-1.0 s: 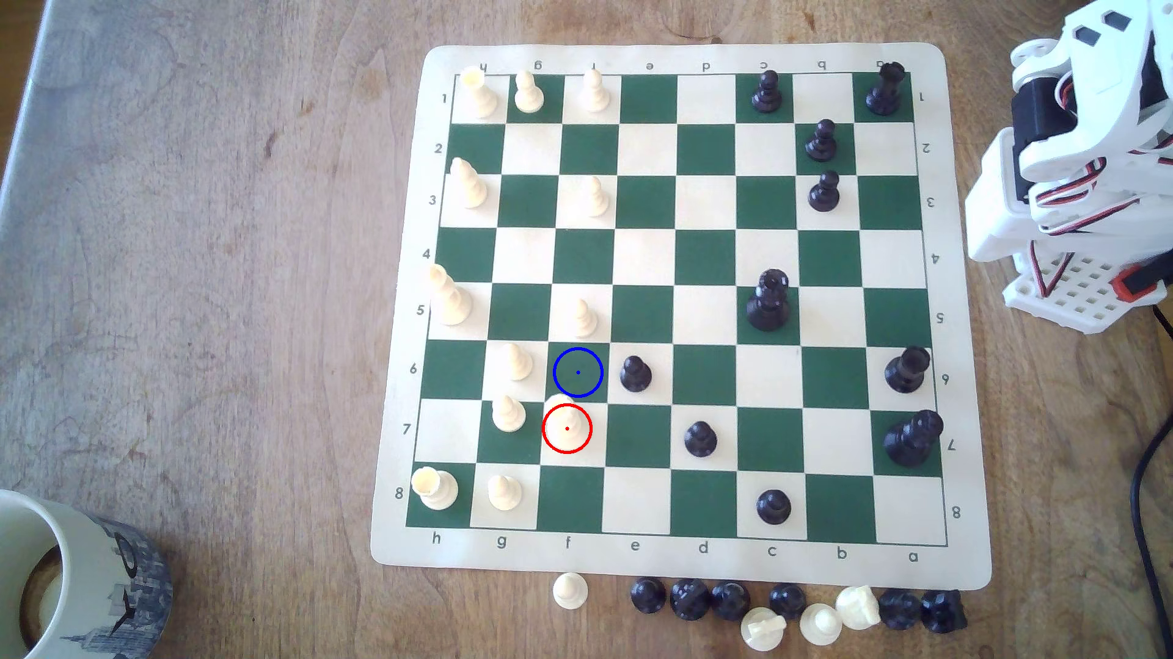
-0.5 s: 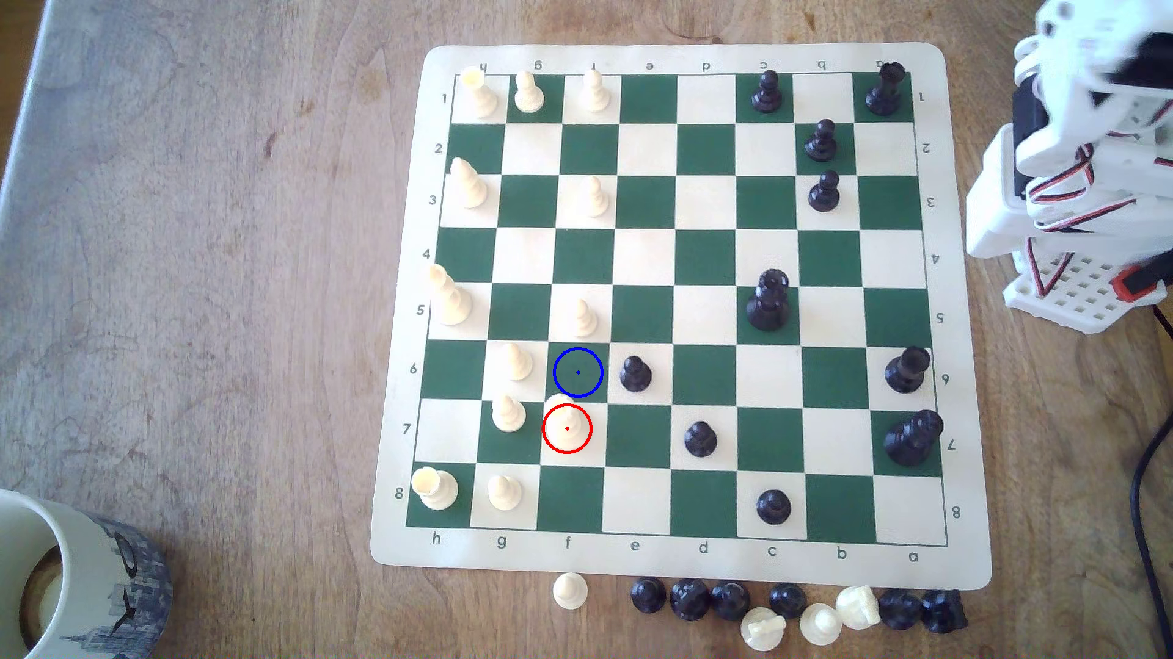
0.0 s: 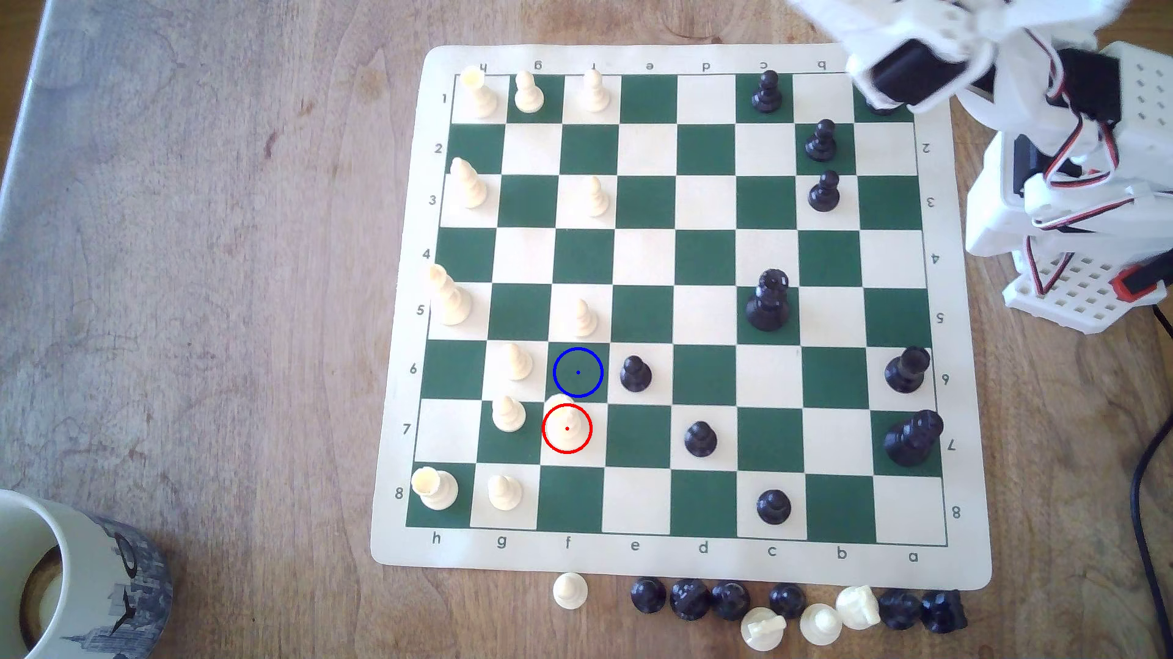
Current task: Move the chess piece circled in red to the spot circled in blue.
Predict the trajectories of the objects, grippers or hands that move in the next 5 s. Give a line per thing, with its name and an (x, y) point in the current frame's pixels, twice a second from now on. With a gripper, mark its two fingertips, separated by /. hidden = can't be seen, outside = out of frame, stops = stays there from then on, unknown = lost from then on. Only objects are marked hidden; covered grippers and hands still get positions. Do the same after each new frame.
white chess piece: (565, 419) (565, 419) (565, 419) (565, 419) (565, 419) (565, 419) (565, 419) (565, 419) (565, 419) (566, 374) (570, 363)
gripper: outside (690, 189)/(690, 189) (646, 290)/(645, 286) (584, 362)/(581, 334) (564, 407)/(560, 374) (550, 415)/(548, 385) (552, 419)/(550, 392) (560, 427)/(558, 407) (560, 429)/(559, 415) (551, 380)/(550, 366) (559, 368)/(557, 354)

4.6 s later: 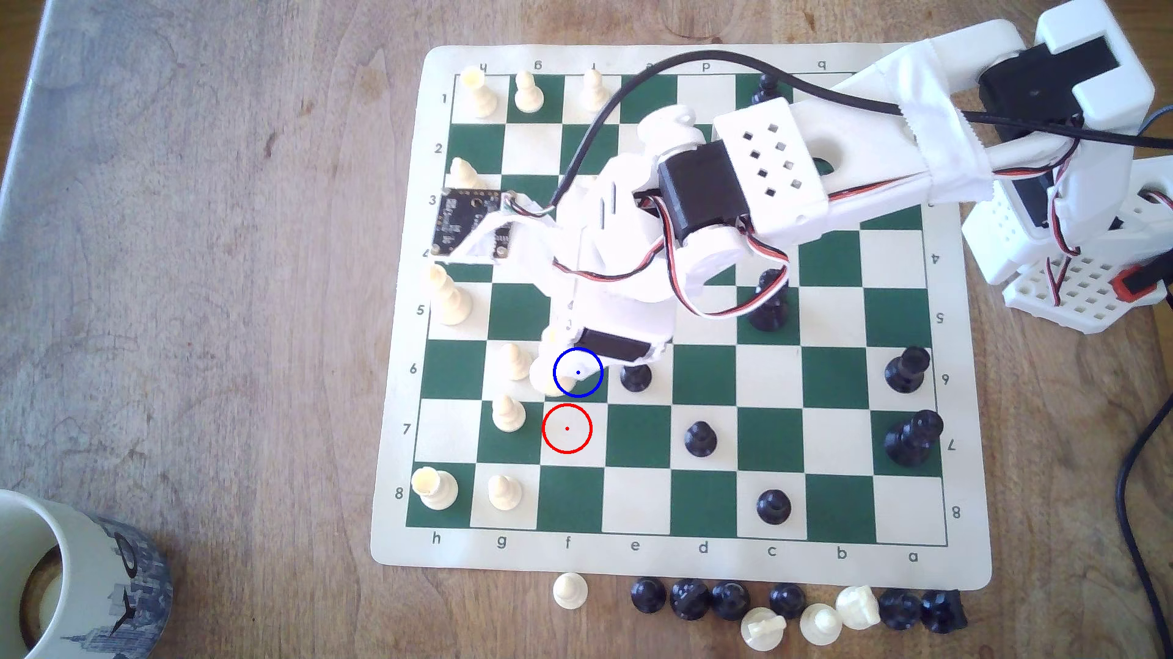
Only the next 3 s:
gripper: (559, 371)/(558, 357) (558, 363)/(556, 349) (575, 367)/(573, 354) (573, 369)/(570, 344) (556, 350)/(553, 318) (539, 172)/(539, 171) outside

